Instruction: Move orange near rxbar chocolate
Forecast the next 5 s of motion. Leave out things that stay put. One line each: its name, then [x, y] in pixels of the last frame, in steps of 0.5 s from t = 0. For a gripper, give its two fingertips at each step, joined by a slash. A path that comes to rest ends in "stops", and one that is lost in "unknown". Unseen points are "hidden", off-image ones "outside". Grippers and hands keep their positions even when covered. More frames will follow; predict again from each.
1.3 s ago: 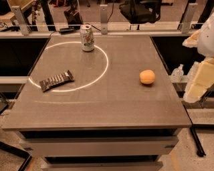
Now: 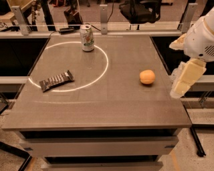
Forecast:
orange: [147, 77] [147, 77] [147, 77] [147, 77] [147, 77] [147, 77] [148, 77] [148, 78] [150, 78] [147, 71] [144, 64]
robot gripper: [174, 96]/[170, 46] [163, 95]/[160, 49] [156, 96]/[153, 53] [152, 96]/[149, 56] [150, 94]/[147, 59] [149, 93]/[146, 62] [147, 91]/[145, 66] [146, 88]/[145, 72] [147, 87]/[146, 74] [144, 79]/[143, 67] [141, 72]/[140, 60]

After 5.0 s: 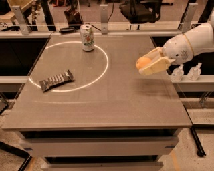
orange: [144, 64] [133, 66] [122, 68] [113, 70] [106, 73] [96, 75] [87, 79] [79, 79] [76, 80] [75, 81] [74, 83]
robot gripper: [141, 72]/[140, 60] [130, 74]/[129, 62] [119, 76]/[118, 64] [110, 78]/[110, 67] [102, 81]/[102, 69] [93, 83]/[93, 71] [84, 87]/[83, 75] [76, 87]/[76, 75] [73, 87]/[72, 76] [72, 89]/[72, 77] [74, 92]/[73, 75]

